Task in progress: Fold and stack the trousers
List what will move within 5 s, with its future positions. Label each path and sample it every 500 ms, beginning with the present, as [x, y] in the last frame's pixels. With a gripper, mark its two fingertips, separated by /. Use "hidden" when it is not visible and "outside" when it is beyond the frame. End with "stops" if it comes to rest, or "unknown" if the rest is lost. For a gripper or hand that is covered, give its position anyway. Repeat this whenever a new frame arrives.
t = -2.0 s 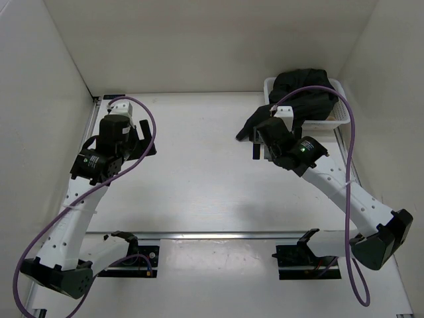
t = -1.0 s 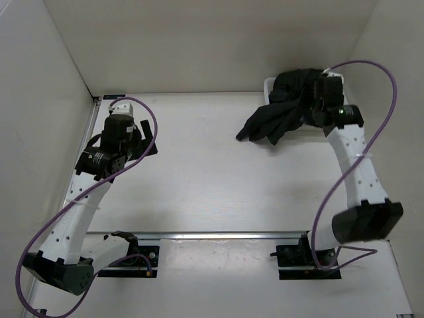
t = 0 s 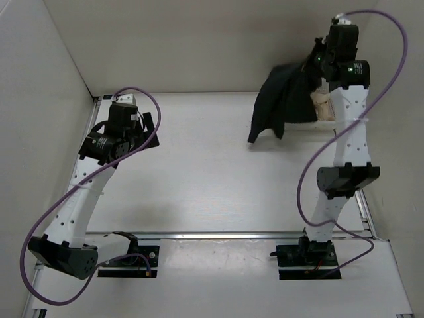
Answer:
black trousers: [286, 95] [233, 154] [220, 170] [219, 171] [204, 146] [180, 128] [170, 143] [165, 141] [166, 133] [170, 139] [170, 139]
robot's left gripper: [131, 145]/[155, 139] [122, 131]/[146, 123] [152, 172]/[172, 166] [202, 187]/[222, 188] [184, 129]/[184, 129] [158, 117]/[158, 117] [152, 121]/[152, 121] [140, 118]/[140, 118] [119, 115]/[140, 104] [172, 114]/[189, 111] [177, 136]/[191, 133]
robot's right gripper: [303, 66]/[303, 66] [220, 123]/[242, 116] [271, 132]/[286, 135] [258, 122]/[272, 126] [273, 125]/[277, 126] [241, 111]/[258, 118] [214, 127]/[227, 133] [224, 127]/[224, 127] [261, 132]/[263, 133] [270, 165]/[279, 167] [269, 163]/[283, 166]

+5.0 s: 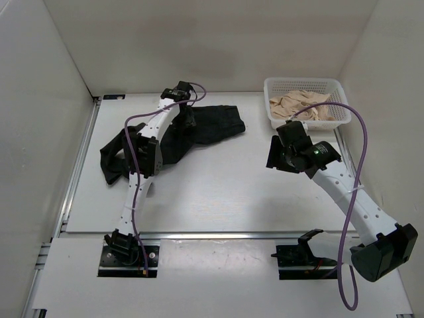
black trousers: [170, 139] [170, 138] [180, 169] [189, 183] [189, 184] [203, 184] [206, 187] [209, 187] [209, 187] [211, 183] [202, 159]
robot's left gripper: [178, 135]/[190, 133] [181, 123]/[181, 123] [222, 173]/[226, 175] [209, 158]/[225, 159] [233, 165]/[234, 165] [274, 167]/[292, 171] [188, 140]/[200, 138] [129, 195]/[148, 180] [146, 202]/[151, 197] [147, 180]/[147, 180] [147, 123]/[147, 123]
robot's right gripper: [269, 163]/[283, 166] [268, 164]/[284, 167] [274, 164]/[295, 171] [272, 168]/[294, 174] [290, 173]/[312, 181] [312, 166]/[335, 178] [275, 194]/[297, 203] [246, 164]/[265, 170] [260, 166]/[278, 173] [270, 191]/[283, 199] [274, 152]/[274, 152]

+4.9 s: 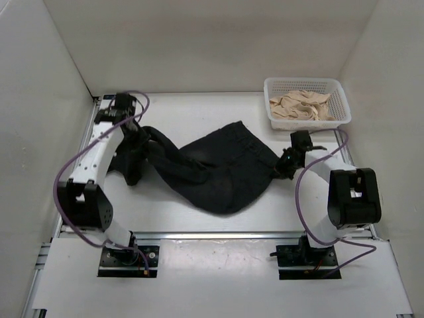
black trousers: [203, 166] [196, 134] [215, 173] [219, 177] [220, 178] [220, 178] [206, 149] [209, 156] [213, 173] stops
robot's left gripper: [147, 148]/[147, 148] [135, 97]/[137, 96] [127, 140]/[141, 132] [130, 194]/[146, 180] [132, 194]/[146, 179] [128, 172]/[140, 159] [121, 113]/[121, 113] [108, 123]/[108, 123] [112, 133]/[127, 119] [131, 196]/[144, 181] [135, 199]/[144, 189]
robot's right gripper: [271, 176]/[271, 176] [301, 139]/[301, 139] [307, 188]/[307, 188] [309, 189]/[309, 189] [307, 189]/[307, 189] [305, 189]/[305, 189] [308, 163]/[308, 163] [315, 166]/[315, 166] [314, 168]/[314, 168] [310, 172]/[310, 172] [308, 171]/[308, 171]

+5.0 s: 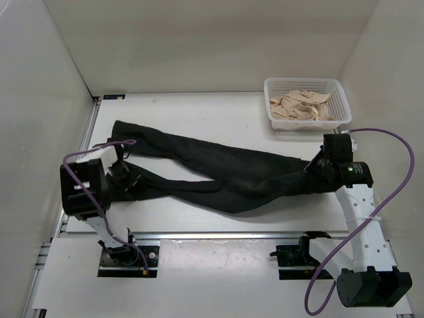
black trousers: [213, 174] [212, 161] [206, 164] [207, 165] [207, 164] [200, 155] [204, 157] [219, 164] [221, 168] [216, 166] [212, 162]
robot's left gripper: [135, 199]/[144, 189] [128, 148]/[128, 148] [109, 165]/[125, 149] [125, 188]/[133, 178] [130, 175]/[130, 175] [105, 140]/[105, 140] [93, 123]/[93, 122] [109, 122]/[109, 122] [117, 126]/[117, 126] [117, 120]/[117, 120] [109, 109]/[126, 99]
robot's right gripper: [308, 171]/[308, 171] [314, 166]/[314, 166] [314, 182]/[314, 182] [313, 185]/[313, 185] [313, 184]/[313, 184] [316, 175]/[316, 175] [325, 169]/[325, 169] [316, 176]/[316, 176] [309, 174]/[309, 174] [299, 173]/[299, 173] [302, 160]/[323, 173]

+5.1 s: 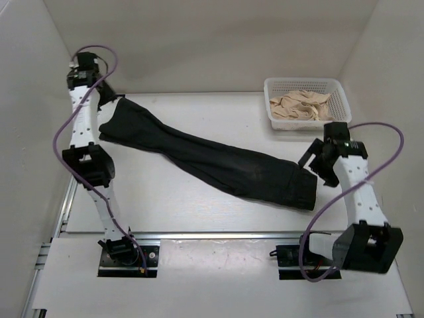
black trousers: [211, 161] [211, 161] [211, 159] [214, 151] [213, 144] [215, 156] [215, 156] [216, 156] [214, 150] [217, 156] [217, 156]
robot's left gripper: [101, 109]/[111, 102] [109, 149]/[124, 137] [117, 140]/[121, 136] [121, 136]/[121, 136] [111, 108]/[111, 108] [110, 141]/[115, 136] [113, 158]/[126, 143] [128, 151]/[128, 151] [125, 91]/[125, 91] [120, 144]/[133, 130] [114, 154]/[127, 140]
robot's right gripper: [303, 169]/[324, 182] [285, 198]/[299, 216] [289, 194]/[293, 201] [307, 173]/[309, 176] [318, 160]/[320, 164] [320, 179]/[323, 182] [319, 178]/[322, 182] [318, 178]/[321, 182] [318, 176]/[320, 180] [318, 183]/[321, 187] [318, 182]/[321, 186]

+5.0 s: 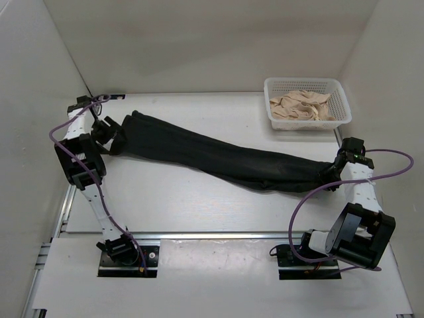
black trousers: [217, 156] [217, 156] [217, 156] [220, 158] [223, 158] [222, 158] [219, 158] [217, 157] [219, 159] [226, 163] [234, 165]
robot's left gripper: [113, 154]/[126, 140] [129, 153]/[130, 152] [133, 99]/[133, 99] [137, 129]/[138, 128] [124, 150]/[137, 138] [121, 152]/[131, 143] [107, 147]/[121, 136] [117, 139]/[119, 138] [111, 120]/[112, 119] [152, 106]/[154, 106] [191, 162]/[192, 162]
robot's right gripper: [318, 182]/[321, 186] [317, 183]/[320, 187] [315, 181]/[317, 185] [318, 186]/[321, 190] [318, 183]/[325, 194] [318, 182]/[326, 194] [321, 184]/[328, 196] [321, 184]/[328, 196] [323, 179]/[331, 191] stops

